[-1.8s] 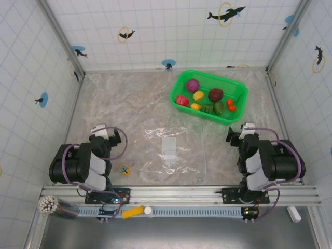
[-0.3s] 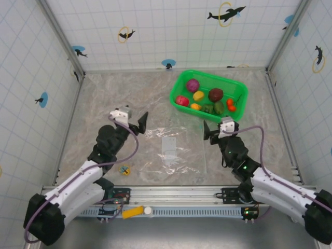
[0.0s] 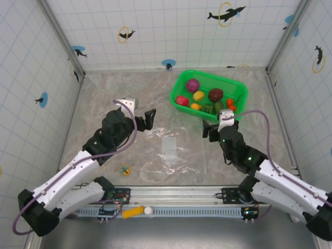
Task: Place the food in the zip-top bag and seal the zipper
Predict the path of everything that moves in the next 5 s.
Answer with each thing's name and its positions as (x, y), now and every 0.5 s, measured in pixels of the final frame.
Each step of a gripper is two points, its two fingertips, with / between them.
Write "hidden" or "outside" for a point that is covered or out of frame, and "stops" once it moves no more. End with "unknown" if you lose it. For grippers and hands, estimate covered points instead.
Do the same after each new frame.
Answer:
clear zip-top bag: (174, 149) (174, 149) (174, 149) (173, 149) (170, 148) (165, 147) (166, 147) (166, 146) (164, 142) stops
robot's left gripper: (137, 106)/(155, 111) (141, 122)/(158, 122) (146, 139)/(162, 138) (147, 144)/(162, 142) (148, 143)/(162, 142) (151, 138)/(165, 137) (150, 142)/(163, 142) (151, 142)/(164, 142) (160, 123)/(173, 123) (173, 123)/(187, 124) (176, 125)/(190, 127)
robot's right gripper: (203, 120)/(224, 117) (205, 139)/(223, 131) (200, 135)/(213, 137) (195, 141)/(204, 144) (192, 139)/(197, 142) (192, 138)/(192, 138) (193, 144)/(196, 145) (190, 143)/(191, 143) (183, 136)/(183, 136) stops

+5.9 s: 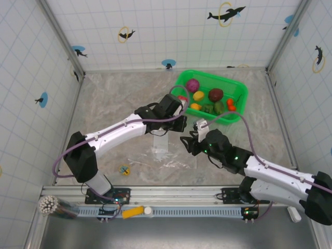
clear zip-top bag: (165, 143) (165, 143) (165, 143) (166, 142) (165, 134) (165, 132) (166, 132) (165, 132) (165, 131) (165, 129) (166, 127)
robot's left gripper: (185, 126)/(186, 126) (176, 138)/(180, 139) (170, 144)/(174, 145) (169, 141)/(174, 142) (179, 123)/(193, 126) (174, 130)/(188, 134) (177, 131)/(191, 135) (181, 130)/(184, 131) (179, 132)/(179, 132) (177, 126)/(177, 126) (179, 126)/(181, 127)
robot's right gripper: (181, 138)/(190, 133) (199, 140)/(205, 141) (191, 139)/(195, 140) (190, 136)/(190, 136) (189, 126)/(189, 126) (189, 124)/(189, 124) (187, 122)/(187, 122) (186, 122)/(186, 122) (183, 117)/(186, 121) (191, 127)/(198, 131) (189, 129)/(189, 129)

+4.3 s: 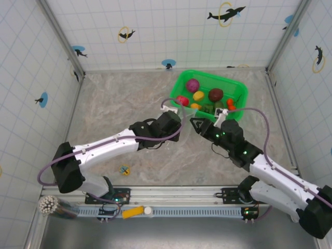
clear zip-top bag: (164, 130) (166, 128) (165, 125) (165, 124) (165, 122) (165, 120) (166, 119) (172, 119) (169, 117) (157, 117) (162, 113)
robot's left gripper: (175, 128)/(175, 128) (178, 127)/(178, 127) (176, 121)/(187, 124) (175, 120)/(186, 123) (173, 118)/(176, 119) (169, 114)/(173, 116) (175, 115)/(175, 115) (162, 108)/(162, 108) (163, 114)/(163, 114) (162, 112)/(162, 112) (170, 107)/(170, 107)
robot's right gripper: (191, 119)/(196, 123) (190, 132)/(193, 134) (185, 124)/(185, 124) (184, 124)/(184, 124) (183, 119)/(183, 119) (185, 119)/(185, 119) (185, 120)/(185, 120) (198, 117)/(198, 117) (190, 116)/(195, 117) (196, 95)/(207, 98) (212, 90)/(228, 95)

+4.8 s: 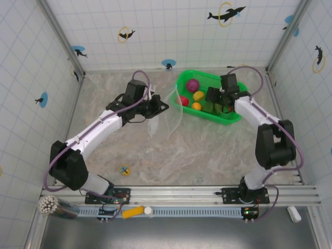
clear zip-top bag: (162, 113) (162, 113) (164, 114) (165, 115) (167, 115) (171, 110) (173, 106) (171, 105) (165, 107) (159, 109) (157, 109)
dark maroon fruit: (216, 95) (215, 95) (216, 92) (217, 89) (215, 87) (197, 94) (184, 105) (180, 109) (162, 115) (144, 122) (139, 125)
robot's left gripper: (168, 107)/(168, 107) (169, 108)/(169, 108) (167, 116)/(167, 116) (169, 114)/(169, 114) (177, 110)/(177, 110) (179, 102)/(179, 102) (178, 99)/(178, 99) (176, 96)/(176, 96) (172, 97)/(172, 97) (163, 101)/(163, 101) (165, 99)/(165, 99)
robot's right gripper: (207, 94)/(224, 99) (210, 88)/(225, 94) (211, 91)/(222, 96) (212, 91)/(223, 97) (211, 80)/(221, 86) (186, 90)/(192, 92) (178, 103)/(187, 104) (176, 105)/(191, 103) (176, 104)/(192, 101) (182, 91)/(197, 90) (195, 88)/(209, 93)

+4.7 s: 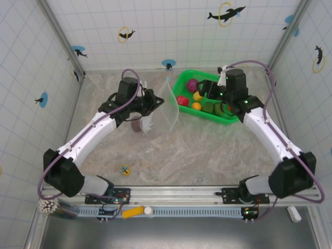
clear zip-top bag: (156, 109) (158, 109) (160, 109) (160, 109) (158, 114) (158, 114) (162, 109) (162, 105) (161, 107) (161, 109) (161, 110)
dark maroon fruit: (137, 125) (140, 125) (144, 125) (142, 125) (139, 125) (139, 125) (148, 126) hidden hidden hidden (150, 119)
purple cabbage: (192, 86) (193, 85) (194, 85) (193, 86) (199, 76) (191, 86) (173, 106) (179, 108) (168, 117) (156, 126) (149, 132)
robot's right gripper: (196, 85)/(211, 88) (193, 86)/(206, 92) (188, 81)/(198, 88) (189, 82)/(197, 87) (194, 72)/(203, 75) (187, 84)/(194, 84) (167, 105)/(176, 103) (172, 108)/(187, 104) (170, 106)/(185, 100) (197, 83)/(212, 85) (195, 92)/(210, 93)

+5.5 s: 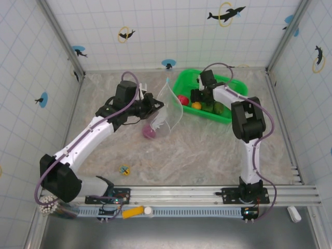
purple cabbage: (149, 131) (149, 131) (149, 131) (148, 131) (148, 131) (150, 132) (152, 132) (155, 133) stops
yellow lemon: hidden hidden hidden hidden (161, 101) (160, 110) (159, 122) (158, 134) (160, 137) stops
robot's left gripper: (163, 104)/(163, 104) (163, 105)/(163, 105) (162, 105)/(162, 105) (161, 99)/(161, 99) (161, 98)/(161, 98) (159, 97)/(159, 97) (156, 97)/(156, 97) (151, 95)/(151, 95) (156, 98)/(156, 98) (159, 98)/(159, 98) (160, 99)/(160, 99)
robot's right gripper: (191, 98)/(204, 98) (194, 97)/(204, 97) (200, 85)/(210, 85) (196, 77)/(205, 77) (159, 102)/(166, 98) (162, 105)/(173, 102) (164, 103)/(179, 97) (177, 85)/(188, 81) (188, 87)/(199, 89) (180, 90)/(192, 93) (175, 103)/(185, 105)

